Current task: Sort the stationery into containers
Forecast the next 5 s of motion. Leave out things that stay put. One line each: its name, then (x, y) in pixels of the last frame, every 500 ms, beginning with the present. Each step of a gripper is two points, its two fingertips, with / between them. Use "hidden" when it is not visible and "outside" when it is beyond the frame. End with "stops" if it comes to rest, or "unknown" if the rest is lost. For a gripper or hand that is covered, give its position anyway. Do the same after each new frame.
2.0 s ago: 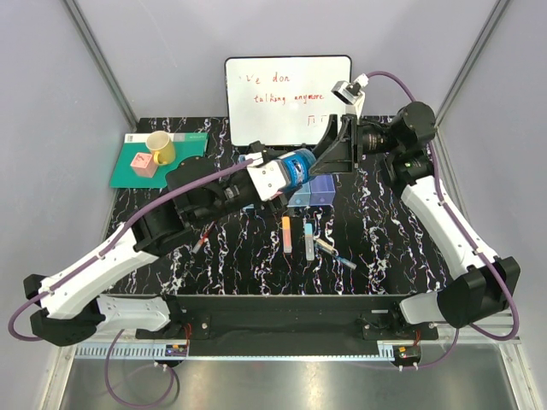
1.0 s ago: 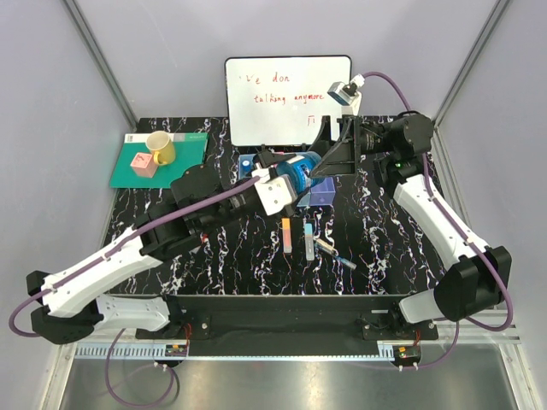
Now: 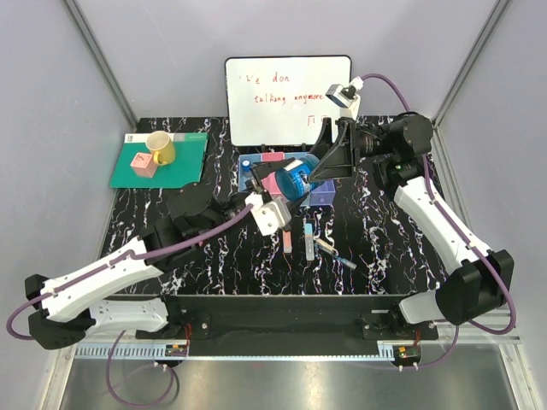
blue round jar: (298, 177) (297, 177) (298, 168) (294, 125) (283, 157) (280, 157) (274, 165) stops
robot's left gripper: (295, 160)/(309, 192) (283, 158)/(301, 196) (253, 158)/(274, 193) (254, 164)/(273, 198) (248, 171)/(263, 204) (221, 169)/(240, 196) (216, 174)/(236, 199) stops
robot's right gripper: (307, 177)/(298, 170) (305, 177)/(297, 171) (305, 169)/(299, 161) (295, 127)/(301, 116) (286, 159)/(295, 142) (284, 160)/(288, 142) (274, 171)/(275, 153) (272, 169)/(273, 151) (272, 173)/(272, 155) (271, 175)/(273, 155) (267, 159)/(272, 135)

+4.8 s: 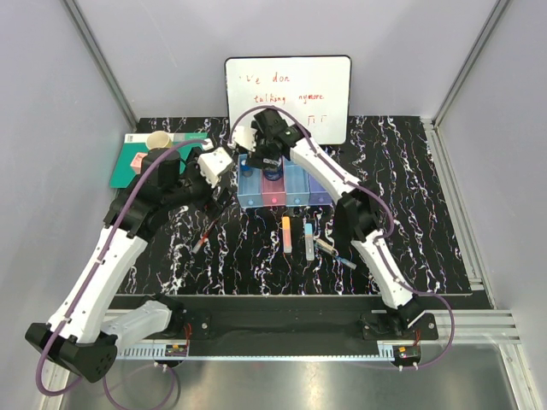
small beige eraser: (324, 245) (324, 245) hidden (324, 245) (324, 245) (325, 245) (323, 235) (308, 189) hidden hidden hidden
robot's left gripper: (214, 175)/(234, 200) (209, 176)/(229, 203) (213, 180)/(230, 208) (215, 182)/(232, 210) (216, 182)/(233, 209) (217, 182)/(233, 209) (217, 181)/(233, 209) (215, 186)/(232, 214) stops
robot's right gripper: (267, 165)/(270, 140) (291, 180)/(298, 157) (330, 243)/(334, 229) (323, 247)/(327, 236) (319, 244)/(323, 236) (321, 244)/(324, 239) (323, 239)/(323, 239) (301, 182)/(301, 182) (282, 180)/(282, 180) (270, 181)/(270, 181) (270, 189)/(273, 180)

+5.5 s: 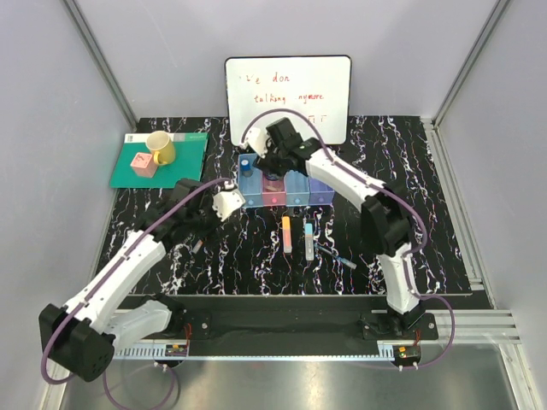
red pen: (205, 234) hidden hidden hidden (212, 236) (212, 236) (213, 228) (215, 213) (220, 188) (233, 165) (245, 153)
blue pen: (336, 256) (336, 256) (336, 256) (336, 256) (336, 256) (335, 258) (333, 257) (332, 252) (327, 231) (319, 223) (313, 251)
robot's left gripper: (207, 211)/(223, 236) (195, 226)/(213, 249) (192, 237)/(210, 259) (193, 238)/(207, 253) (202, 243)/(205, 246) (203, 244)/(203, 244) (204, 238)/(204, 239) (204, 226)/(205, 226) (208, 206)/(208, 206) (225, 179)/(225, 179) (238, 166)/(238, 166)
robot's right gripper: (274, 172)/(281, 156) (305, 186)/(319, 163) (332, 241)/(340, 219) (337, 253)/(344, 232) (340, 261)/(347, 241) (342, 267)/(348, 248) (345, 266)/(347, 258) (346, 260)/(346, 260) (340, 242)/(340, 242) (322, 209)/(322, 209) (303, 172)/(303, 172)

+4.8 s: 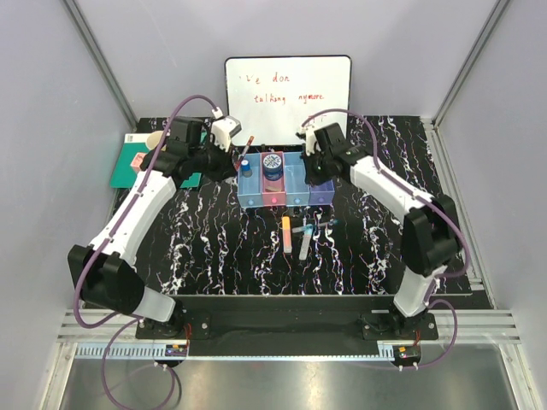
red pen: (242, 155) (249, 151) (274, 158) (295, 164) (298, 167) (299, 172) (300, 178) stops
blue pen: (315, 225) (312, 284) stops
robot's left gripper: (235, 172)/(235, 172) (244, 166)/(244, 167) (265, 174)/(266, 174) (294, 169)/(295, 169) (293, 176)/(293, 176) (293, 179)/(294, 179) (292, 178)/(302, 181) (281, 158)/(291, 164) (252, 179)/(262, 189) (235, 179)/(246, 191) (230, 177)/(241, 189)
robot's right gripper: (307, 182)/(307, 182) (306, 176)/(306, 176) (327, 176)/(345, 170) (343, 183)/(363, 177) (344, 185)/(364, 179) (344, 186)/(365, 179) (338, 194)/(357, 187) (338, 238)/(346, 220) (343, 266)/(330, 245) (333, 277)/(318, 263) (324, 271)/(313, 262)

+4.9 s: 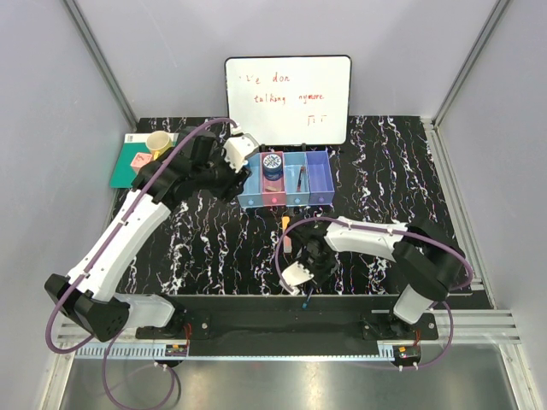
blue pen: (313, 286) (305, 281) (304, 279) (290, 262) (280, 232) (282, 189) (291, 171) (296, 172) (293, 177) (288, 179) (288, 179)
robot's left gripper: (232, 178)/(243, 190) (228, 175)/(239, 188) (226, 174)/(237, 186) (226, 175)/(237, 187) (222, 173)/(234, 186) (210, 166)/(222, 177) (207, 166)/(220, 177) (206, 165)/(218, 176) (207, 165)/(219, 177) (207, 166)/(220, 177) (204, 171)/(224, 191)
robot's right gripper: (326, 273)/(314, 262) (322, 269)/(318, 266) (320, 266)/(320, 266) (315, 257)/(315, 257) (301, 232)/(301, 232) (296, 201)/(296, 201) (304, 183)/(304, 183) (305, 189)/(305, 189) (300, 190)/(304, 190) (298, 188)/(304, 187) (302, 211)/(319, 205)

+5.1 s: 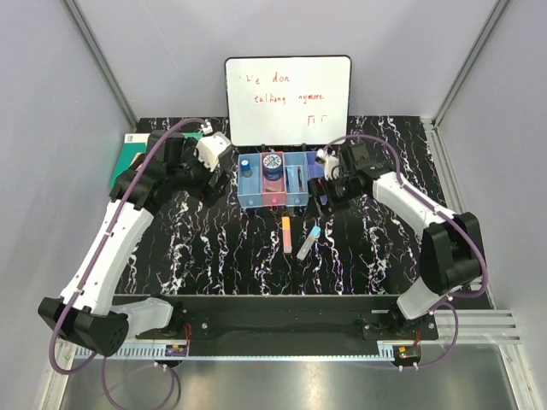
blue-capped highlighter: (309, 243) (309, 243) (309, 243) (309, 243) (317, 247) (318, 248) (318, 248) (319, 247) (317, 245) (314, 226) (321, 186)
robot's left gripper: (203, 171)/(225, 192) (205, 168)/(227, 192) (206, 164)/(227, 190) (207, 161)/(226, 187) (205, 158)/(225, 185) (205, 158)/(225, 184) (202, 152)/(223, 179) (203, 147)/(224, 175) (203, 148)/(224, 175) (209, 172)/(229, 195) (215, 176)/(235, 198)
robot's right gripper: (304, 219)/(322, 214) (311, 233)/(330, 232) (310, 237)/(329, 236) (306, 236)/(324, 233) (313, 234)/(322, 232) (309, 234)/(322, 227) (313, 244)/(327, 237) (314, 244)/(319, 241) (316, 241)/(316, 241) (313, 221)/(313, 221) (318, 186)/(318, 186)

